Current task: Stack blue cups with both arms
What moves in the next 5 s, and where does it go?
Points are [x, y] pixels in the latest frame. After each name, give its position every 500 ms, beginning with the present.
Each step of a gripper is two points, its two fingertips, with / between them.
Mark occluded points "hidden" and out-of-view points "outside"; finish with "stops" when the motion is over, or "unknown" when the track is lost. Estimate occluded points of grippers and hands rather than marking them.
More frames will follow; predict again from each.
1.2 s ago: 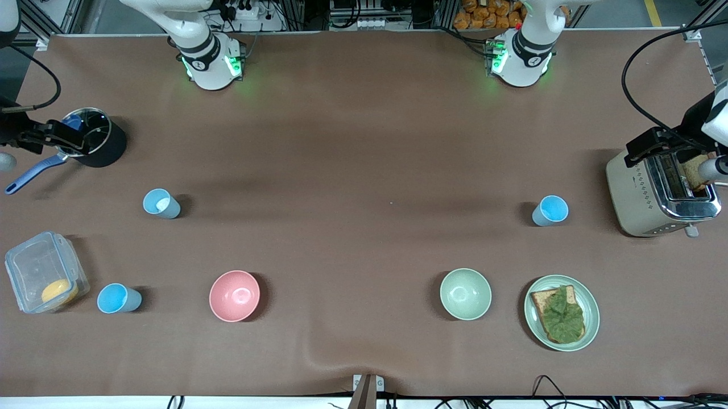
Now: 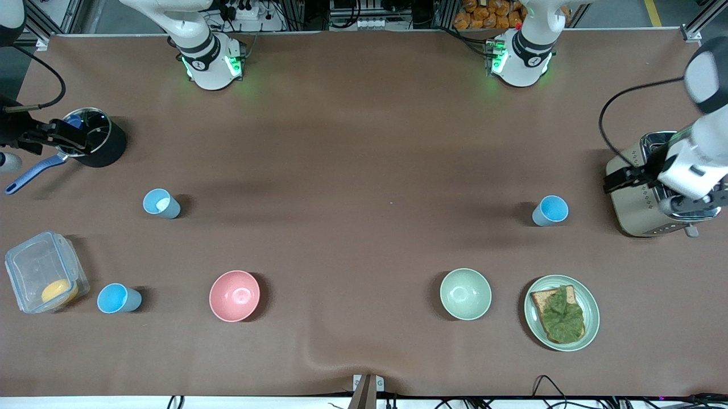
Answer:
blue cup: [162, 203] [162, 203] [162, 203] [162, 203] [162, 203] [174, 204] [205, 206] [244, 206] [313, 204] [327, 204] [333, 205]
blue cup: [551, 211] [551, 211] [551, 211] [550, 212] [539, 219] [525, 225] [505, 229] [490, 232] [488, 234] [458, 224] [423, 213]
robot's left gripper: [607, 191]/[646, 186] [577, 200]/[609, 197] [559, 207]/[584, 205] [557, 215]/[564, 214] [561, 225]/[562, 225] [529, 225]/[530, 225] [507, 231]/[508, 231] [502, 232]/[504, 232] [502, 234]/[503, 234] [502, 234]/[503, 234] [467, 222]/[468, 222]
robot's right gripper: [43, 151]/[89, 151] [68, 169]/[109, 170] [96, 197]/[130, 199] [113, 201]/[144, 202] [125, 201]/[154, 201] [145, 197]/[150, 197] [167, 199]/[168, 199] [236, 200]/[237, 200] [304, 195]/[305, 196] [331, 196]/[332, 197] [328, 196]/[339, 201]

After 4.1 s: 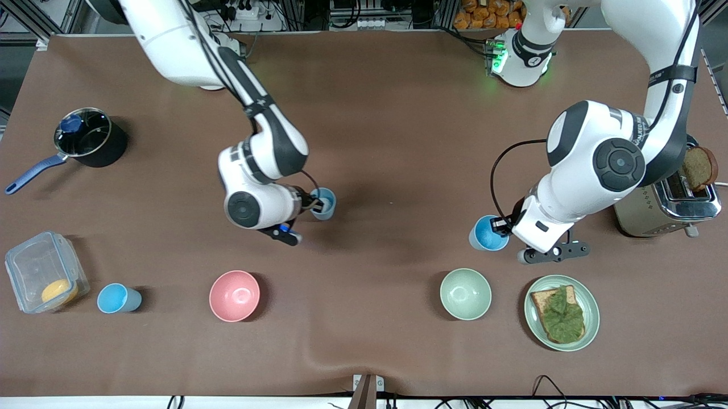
blue cup: [323, 203] [328, 204] [333, 205] stops
blue cup: [488, 234] [453, 223] [418, 211] [383, 200] [346, 191] [338, 197] stops
robot's left gripper: [502, 234]/[503, 234] [501, 234]/[503, 234] [458, 219]/[459, 219] [399, 200]/[400, 199] [354, 185]/[355, 185] [352, 194]/[353, 194] [351, 196]/[355, 195] [365, 213]/[386, 207] [529, 223]/[566, 203] [604, 201]/[649, 191] [627, 167]/[676, 161]
robot's right gripper: [311, 196]/[312, 196] [331, 196]/[333, 197] [327, 197]/[342, 204] [278, 203]/[308, 217] [222, 201]/[256, 213] [162, 197]/[199, 207] [75, 168]/[116, 175] [45, 168]/[91, 171] [42, 168]/[89, 171] [46, 167]/[92, 170] [48, 163]/[94, 168]

